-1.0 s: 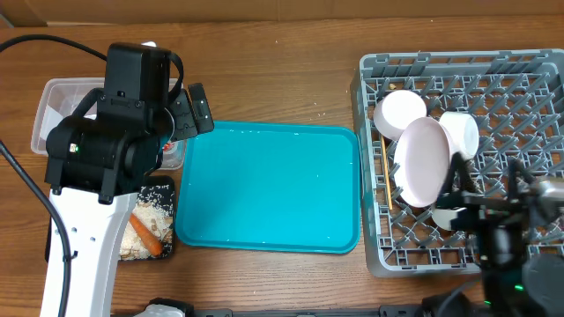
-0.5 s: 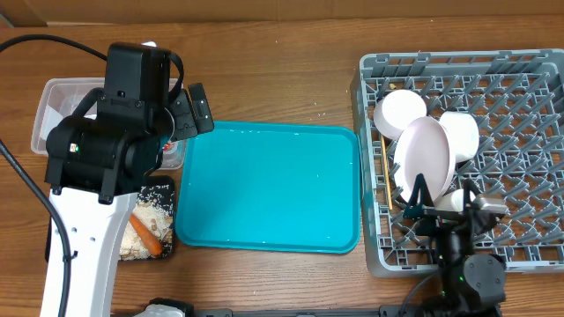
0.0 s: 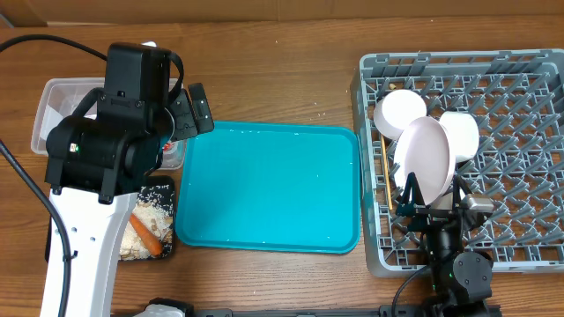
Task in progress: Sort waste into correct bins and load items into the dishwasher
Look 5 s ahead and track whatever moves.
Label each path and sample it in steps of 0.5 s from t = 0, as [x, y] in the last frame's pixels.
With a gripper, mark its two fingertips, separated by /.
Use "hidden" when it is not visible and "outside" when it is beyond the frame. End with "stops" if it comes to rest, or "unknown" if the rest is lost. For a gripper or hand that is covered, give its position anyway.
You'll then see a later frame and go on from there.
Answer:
robot's left gripper: [143, 118]/[199, 104] [143, 118]/[199, 104] [143, 118]/[199, 104] [125, 99]/[187, 94] [111, 176]/[172, 174] [136, 191]/[188, 190] [148, 192]/[196, 190] stops

